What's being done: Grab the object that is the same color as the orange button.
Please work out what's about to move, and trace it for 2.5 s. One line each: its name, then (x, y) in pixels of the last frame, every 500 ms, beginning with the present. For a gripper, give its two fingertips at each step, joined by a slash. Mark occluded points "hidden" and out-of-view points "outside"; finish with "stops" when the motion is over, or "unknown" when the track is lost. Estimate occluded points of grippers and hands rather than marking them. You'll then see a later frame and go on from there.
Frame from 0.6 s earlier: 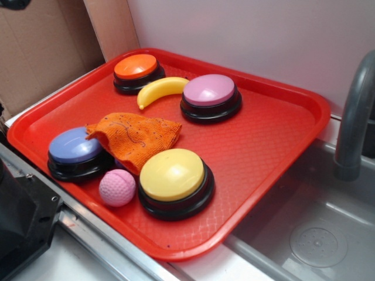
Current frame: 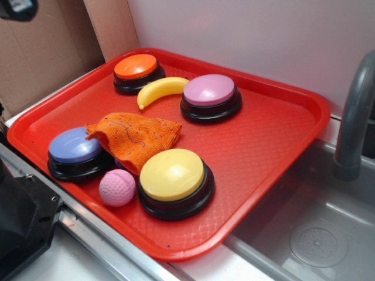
robot's right gripper: outside/(22, 6) (60, 72)/(104, 70) (95, 123)/(135, 125) (112, 130)/(142, 128) (118, 129)/(135, 128) (112, 121)/(123, 121)

